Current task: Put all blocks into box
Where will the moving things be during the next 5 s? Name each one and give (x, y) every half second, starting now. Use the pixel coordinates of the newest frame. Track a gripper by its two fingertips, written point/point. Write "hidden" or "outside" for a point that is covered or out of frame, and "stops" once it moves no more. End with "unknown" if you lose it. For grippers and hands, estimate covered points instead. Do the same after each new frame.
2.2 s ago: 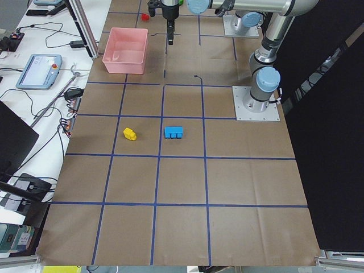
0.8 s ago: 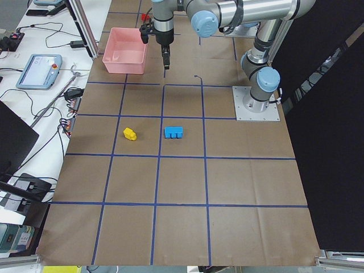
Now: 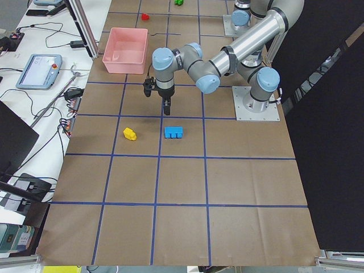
blue block: (173, 133) (173, 133) (173, 133) (173, 132) (173, 132) (171, 127) (165, 116) (158, 105) (149, 89) (140, 73) (131, 57)
right gripper: (167, 115)/(167, 109) (172, 128)/(172, 121) (175, 138)/(175, 130) (174, 140)/(173, 131) (173, 137)/(173, 131) (171, 132)/(171, 126) (165, 122)/(165, 116) (158, 111)/(158, 105) (148, 92)/(148, 87) (139, 73)/(139, 68) (129, 53)/(130, 49)

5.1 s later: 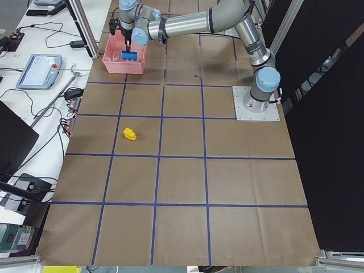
yellow block: (130, 134) (130, 134) (130, 134) (130, 134) (130, 134) (129, 130) (129, 125) (129, 111) (129, 74) (130, 58) (131, 56)
green block: hidden hidden hidden hidden (134, 41) (133, 44) (132, 47) stops
right gripper: (128, 51)/(129, 47) (122, 74)/(123, 68) (118, 95)/(121, 88) (119, 114)/(127, 104) (121, 133)/(133, 120) (122, 130)/(132, 120) (124, 126)/(130, 119) (125, 114)/(129, 109) (127, 77)/(129, 72) (127, 57)/(129, 52) (129, 52)/(130, 47)
left gripper: outside outside outside outside (135, 40)/(135, 37) (136, 28)/(136, 25) (137, 15)/(137, 12) (139, 8)/(139, 4) (143, 13)/(143, 10) (144, 17)/(145, 13) (144, 18)/(144, 15)

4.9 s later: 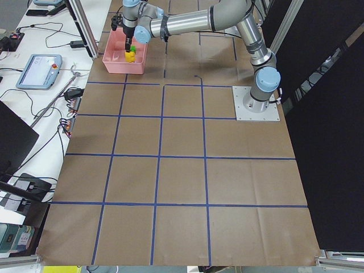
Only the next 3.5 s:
red block: hidden hidden hidden (128, 8) (130, 21) (133, 34) (141, 44) (142, 44)
right gripper: (127, 52)/(129, 47) (134, 52)/(135, 48) (144, 50)/(145, 46) (157, 46)/(157, 42) (157, 47)/(157, 43) (158, 47)/(158, 43) (160, 45)/(160, 41) (162, 44)/(162, 40)
left gripper: (144, 18)/(145, 15) (142, 15)/(142, 12) (137, 12)/(137, 9) (130, 9)/(130, 6) (132, 23)/(132, 19) (134, 32)/(133, 28) (136, 25)/(136, 21) (141, 19)/(141, 15)

